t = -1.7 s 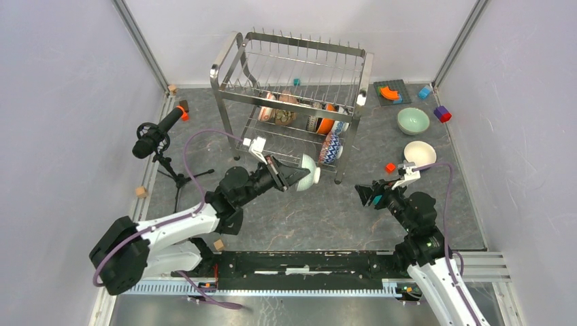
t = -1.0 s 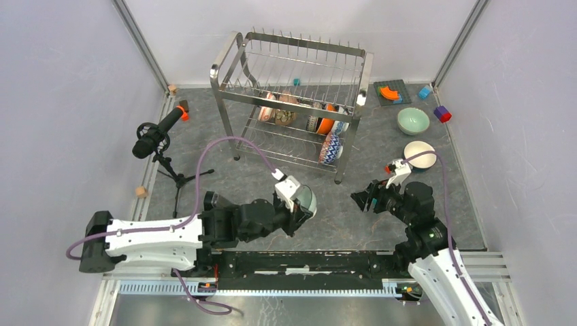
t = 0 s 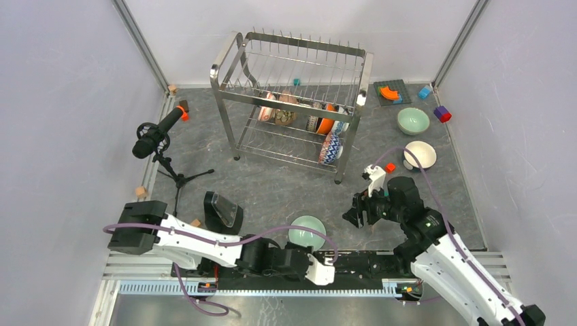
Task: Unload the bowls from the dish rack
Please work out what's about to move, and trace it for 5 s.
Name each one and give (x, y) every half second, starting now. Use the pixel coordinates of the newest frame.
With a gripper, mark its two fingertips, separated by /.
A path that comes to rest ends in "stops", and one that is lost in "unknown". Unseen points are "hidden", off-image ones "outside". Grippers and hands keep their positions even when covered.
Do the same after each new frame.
pale green bowl: (307, 233) (310, 236) (312, 236) (317, 236) (324, 235) (338, 227) (367, 190) (401, 148) (419, 119) (416, 109) (415, 110)
robot's left gripper: (309, 250)/(309, 251) (309, 254)/(309, 255) (311, 253)/(311, 254) (311, 253)/(311, 254) (315, 243)/(314, 254) (309, 213)/(321, 242) (281, 197)/(305, 216) (271, 199)/(296, 211) (275, 209)/(298, 220) (273, 210)/(297, 220) (277, 210)/(302, 220)
robot's right gripper: (343, 216)/(355, 207) (329, 230)/(340, 216) (321, 227)/(330, 216) (320, 224)/(325, 218) (322, 221)/(322, 221) (347, 216)/(347, 216) (384, 182)/(384, 182) (419, 133)/(419, 133) (434, 129)/(434, 129) (428, 118)/(428, 118) (427, 119)/(427, 119)

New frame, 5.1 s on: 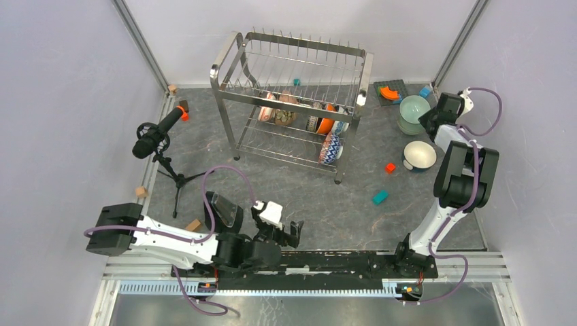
robot's left gripper: (278, 210)/(302, 220) (278, 210)/(303, 220) (278, 210)/(303, 221) (279, 210)/(303, 221) (278, 210)/(303, 221) (278, 211)/(303, 222) (278, 208)/(302, 219) (279, 187)/(303, 195) (305, 163)/(327, 172) (309, 148)/(328, 152) (321, 149)/(336, 153)
robot's right gripper: (427, 120)/(427, 120) (426, 126)/(426, 126) (427, 116)/(433, 123) (431, 120)/(435, 124) (432, 123)/(432, 124) (429, 122)/(432, 125) (423, 97)/(430, 104) (382, 145)/(391, 151) (358, 180)/(368, 182) (352, 181)/(361, 177) (350, 184)/(357, 178)

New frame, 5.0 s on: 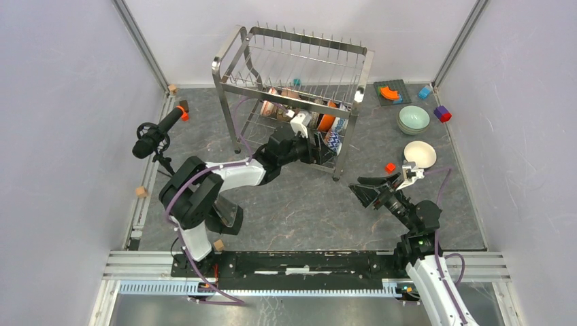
blue and red patterned bowl: (331, 145) (331, 145) (331, 145) (331, 145) (331, 145) (331, 144) (331, 144) (330, 145) (327, 146) (320, 142) (317, 138)
robot's left gripper: (321, 149)/(336, 153) (317, 143)/(331, 146) (320, 139)/(331, 143) (323, 146)/(334, 151) (328, 149)/(334, 152) (333, 147)/(334, 148) (332, 146)/(333, 147) (329, 146)/(330, 146) (324, 146)/(324, 146) (322, 140)/(322, 141) (318, 137)/(318, 137)

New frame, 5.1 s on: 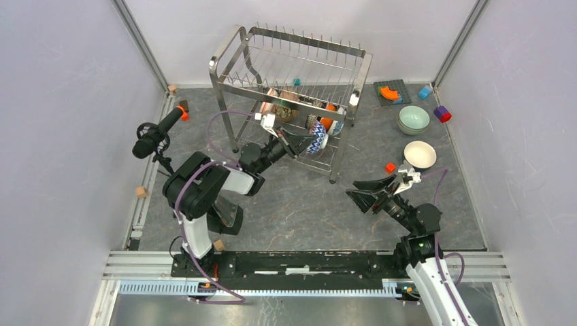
blue and red patterned bowl: (316, 138) (315, 152) (313, 167) (311, 182) (309, 196) (307, 210) (309, 217) (312, 225) (311, 227) (311, 227) (319, 227)
robot's left gripper: (317, 135)/(317, 135) (305, 145)/(305, 145) (312, 162)/(313, 162) (315, 189)/(316, 189) (313, 216)/(314, 217) (314, 228)/(315, 229) (312, 241)/(312, 241) (316, 244)/(316, 244) (316, 245)/(316, 245) (317, 245)/(317, 245) (319, 236)/(321, 251)
robot's right gripper: (346, 190)/(353, 182) (346, 194)/(354, 188) (349, 190)/(357, 184) (353, 187)/(362, 182) (358, 190)/(370, 187) (348, 198)/(359, 193) (338, 208)/(349, 200) (325, 220)/(337, 207) (323, 224)/(334, 213) (322, 221)/(326, 218) (326, 217)/(326, 217)

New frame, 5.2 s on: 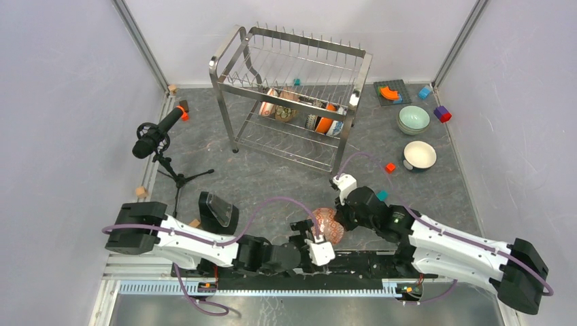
blue and red patterned bowl: (325, 227) (330, 228) (330, 228) (329, 228) (343, 214) (370, 191) (396, 167) (417, 168) (432, 188) (434, 191) (441, 192)
robot's left gripper: (316, 224)/(326, 252) (305, 211)/(329, 220) (305, 225)/(318, 226) (313, 225)/(313, 225) (313, 225)/(313, 225) (301, 219)/(326, 223) (284, 213)/(308, 217) (286, 217)/(308, 221) (288, 222)/(310, 226) stops
robot's right gripper: (335, 216)/(335, 216) (342, 218)/(342, 218) (341, 218)/(341, 218) (340, 218)/(340, 218) (341, 219)/(341, 219) (357, 204)/(357, 204) (409, 168)/(409, 168) (450, 167)/(450, 167) (446, 204)/(446, 204) (444, 206)/(444, 206) (438, 201)/(447, 214)

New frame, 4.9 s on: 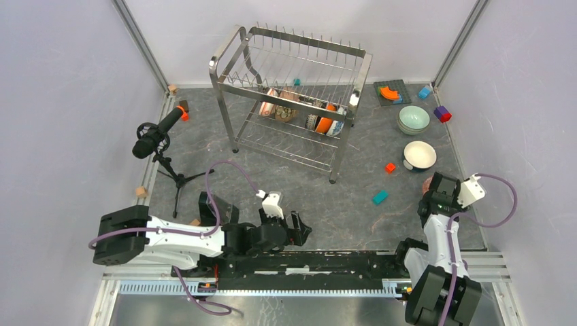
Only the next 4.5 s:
metal dish rack: (290, 100) (290, 100) (290, 100) (290, 100) (290, 100) (290, 100) (284, 103) (282, 107) (283, 112) (284, 115)
robot's left gripper: (289, 225)/(310, 228) (289, 226)/(310, 229) (297, 209)/(320, 217) (324, 161)/(349, 179) (337, 141)/(359, 157) (345, 137)/(353, 141) (332, 145)/(338, 148) (326, 158)/(332, 161) (326, 169)/(331, 173) (323, 175)/(327, 179)
robot's right gripper: (439, 202)/(446, 213) (442, 179)/(455, 197) (406, 141)/(421, 150) (373, 166)/(385, 169) (365, 174)/(378, 174) (364, 174)/(378, 174) (364, 165)/(380, 164) (356, 140)/(378, 136) (341, 127)/(364, 120) (350, 124)/(354, 122)

